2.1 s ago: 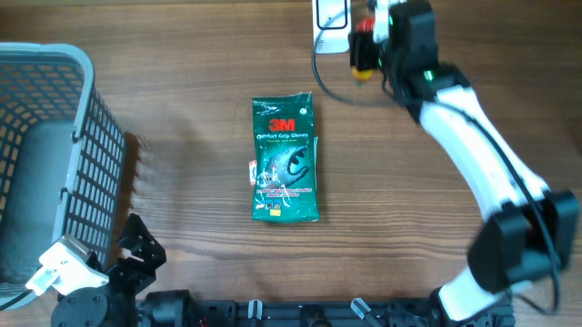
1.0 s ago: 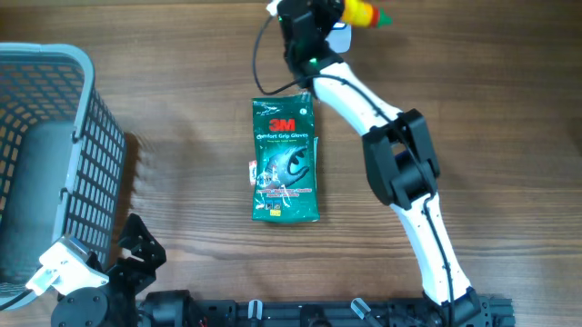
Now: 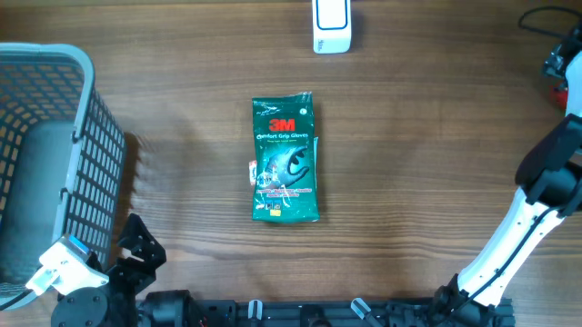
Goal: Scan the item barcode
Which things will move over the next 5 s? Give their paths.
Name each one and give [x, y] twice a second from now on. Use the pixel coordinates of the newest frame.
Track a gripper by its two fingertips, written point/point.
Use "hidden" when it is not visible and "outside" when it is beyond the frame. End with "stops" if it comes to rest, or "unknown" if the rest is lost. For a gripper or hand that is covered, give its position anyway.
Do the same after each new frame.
green 3M gloves pack: [285, 158] [285, 158] [285, 158] [281, 156] [276, 154] [274, 175] [271, 172] [271, 170] [272, 173] [295, 174] [341, 139]
small pink and white packet: [266, 172] [266, 172] [266, 172] [270, 174] [276, 177] hidden hidden hidden hidden [284, 177] [284, 177]
teal wipes packet: [301, 164] [301, 164] [301, 164] [305, 164] [310, 164] [312, 164] stops
robot's right gripper: [563, 63]/outside [444, 31]/[479, 57] [277, 131]/[321, 123] [261, 172]/[295, 159] [282, 164]/[283, 164] [280, 185]/[281, 185] [272, 174]/[272, 175] [272, 175]/[272, 175] [273, 178]/[274, 178] [290, 178]/[290, 178] [355, 153]/[356, 153]

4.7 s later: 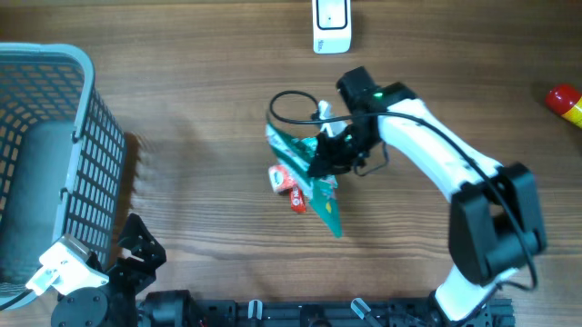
green 3M gloves pack: [306, 174] [346, 109] [318, 31] [296, 4] [294, 7] [309, 17] [428, 20] [545, 53] [577, 91] stops
robot's right gripper: [310, 174]/[310, 174] [354, 114]/[355, 114] [327, 20]/[328, 19] outside [309, 10]/[310, 9] [292, 18]/[292, 17] [431, 7]/[432, 6] [561, 53]/[562, 53] [565, 37]/outside [343, 76]/[382, 89] [295, 174]/[311, 169]

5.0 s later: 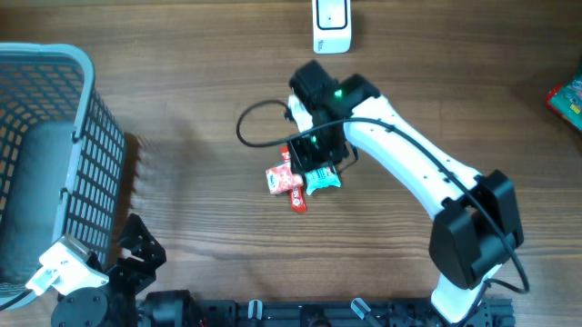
small pink and white packet: [284, 177] [284, 177] [279, 177] [276, 176] [276, 176] [284, 172] [319, 158] [330, 147] [345, 158] [347, 160] [344, 163]
red Nescafe stick sachet: [293, 179] [293, 179] [290, 177] [288, 174] [288, 175] [294, 171] [332, 163] [341, 152] [355, 162] [359, 165] [362, 167]
robot's right gripper: [295, 174]/[311, 169] [293, 185]/[315, 181] [278, 184]/[297, 179] [278, 183]/[301, 178] [280, 174]/[291, 171] [290, 173]/[291, 173] [338, 168]/[340, 169] [339, 155]/[341, 156] [336, 146]/[344, 148] [335, 140]/[352, 148] [334, 151]/[338, 152]

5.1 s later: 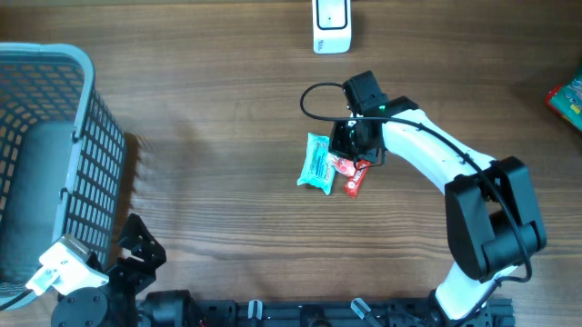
small pink and white packet: [344, 163] [343, 173] [337, 204] [336, 213] [336, 213] [336, 212] [348, 148] [365, 60] [364, 27] [356, 14] [397, 37]
robot's right gripper: [337, 152]/[338, 152] [339, 155]/[340, 156] [336, 194]/[336, 195] [336, 202]/[336, 202] [336, 201]/[336, 202] [336, 200]/[336, 201] [339, 173]/[340, 174] [358, 59]/[359, 60] outside outside [405, 16]/[406, 16]

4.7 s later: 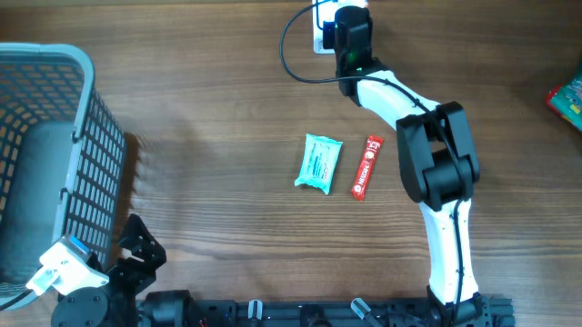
small pink and white packet: [353, 7] [435, 63] [517, 118] [551, 139] stops
red Nescafe stick sachet: [366, 168] [366, 168] [366, 168] [366, 168] [366, 168] [366, 168] [365, 168] [373, 172] [356, 177] [332, 182] [309, 180]
teal wipes packet: [319, 163] [319, 163] [319, 163] [319, 163] [319, 163] [319, 163] [319, 163] [319, 163] [313, 165] [304, 166] [303, 166]
robot's right gripper: [343, 11]/[344, 11] [475, 58]/[476, 59] [563, 121]/[564, 122] [506, 78]/[539, 110] [350, 138]/[390, 151] [351, 164]/[376, 169] [352, 171]/[370, 176] [374, 181]/[386, 184] [390, 186]/[391, 186] [332, 187]/[332, 187] [303, 195]/[303, 195]

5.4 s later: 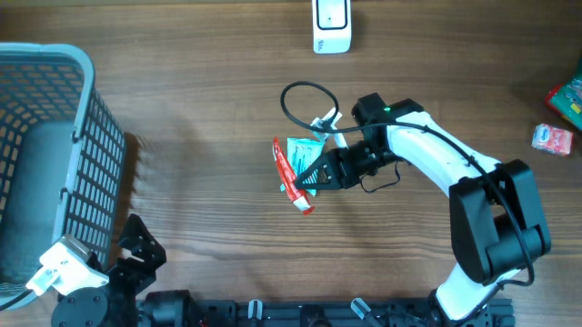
red Nescafe stick sachet: [291, 176] [293, 180] [290, 173] [289, 171] [294, 159] [312, 95] [335, 38] [389, 38] [449, 65] [505, 108] [526, 132]
robot's right gripper: [296, 184]/[296, 184] [296, 183]/[296, 183] [292, 175]/[292, 175] [292, 175]/[292, 175] [292, 162]/[292, 162] [319, 92]/[319, 92] [325, 45]/[326, 45] [346, 61]/[347, 61] [487, 69]/[487, 70] [513, 115]/[514, 115] [477, 80]/[515, 104]

